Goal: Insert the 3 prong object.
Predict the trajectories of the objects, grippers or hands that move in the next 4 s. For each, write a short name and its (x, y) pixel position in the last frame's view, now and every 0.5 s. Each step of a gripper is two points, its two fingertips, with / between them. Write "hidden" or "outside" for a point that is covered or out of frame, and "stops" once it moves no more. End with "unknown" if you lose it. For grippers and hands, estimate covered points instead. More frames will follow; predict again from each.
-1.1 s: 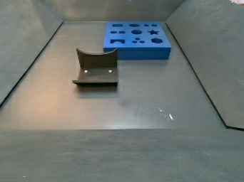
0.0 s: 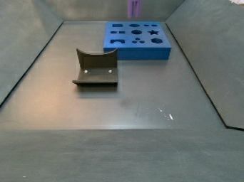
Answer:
purple three-prong peg: (134, 8) (134, 14) (137, 20) (138, 19) (138, 19) (139, 19) (141, 20) (138, 20) (137, 22)
robot gripper: outside outside (132, 0)/(148, 3) (132, 0)/(149, 3) (133, 0)/(149, 3) (134, 0)/(150, 3) (136, 2)/(152, 5) (133, 9)/(149, 13) (132, 15)/(148, 19)

